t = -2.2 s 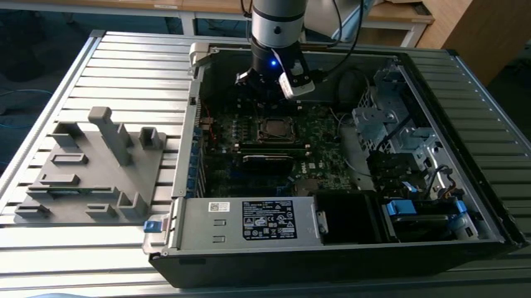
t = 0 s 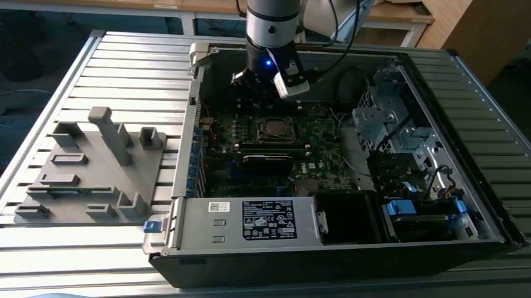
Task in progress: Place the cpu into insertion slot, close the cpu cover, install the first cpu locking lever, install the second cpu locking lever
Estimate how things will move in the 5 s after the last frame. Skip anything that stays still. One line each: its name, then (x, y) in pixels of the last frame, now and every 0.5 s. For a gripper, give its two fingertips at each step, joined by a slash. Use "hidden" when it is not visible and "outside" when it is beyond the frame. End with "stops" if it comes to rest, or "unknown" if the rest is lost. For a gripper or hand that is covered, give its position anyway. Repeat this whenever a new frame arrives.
gripper: (265, 117)/(265, 117) (265, 116)/(265, 116) (265, 116)/(265, 116) (263, 116)/(263, 116) (260, 116)/(260, 116) (257, 116)/(257, 116) (256, 116)/(256, 116) (255, 116)/(255, 116) stops

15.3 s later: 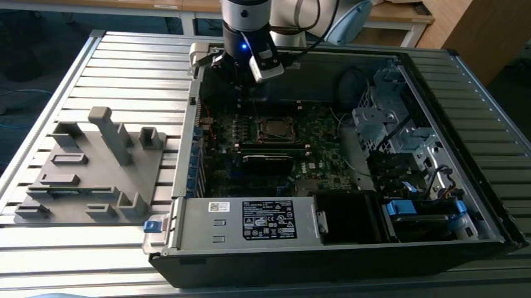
metal cpu locking lever: (255, 108) (255, 108) (255, 108) (256, 108) (257, 107) (258, 106) (265, 107) (272, 109) stops
gripper: (248, 100)/(248, 100) (249, 100)/(249, 100) (250, 100)/(250, 100) (252, 100)/(252, 100) (255, 100)/(255, 100) (257, 100)/(257, 100) (260, 100)/(260, 100) (261, 100)/(261, 100) stops

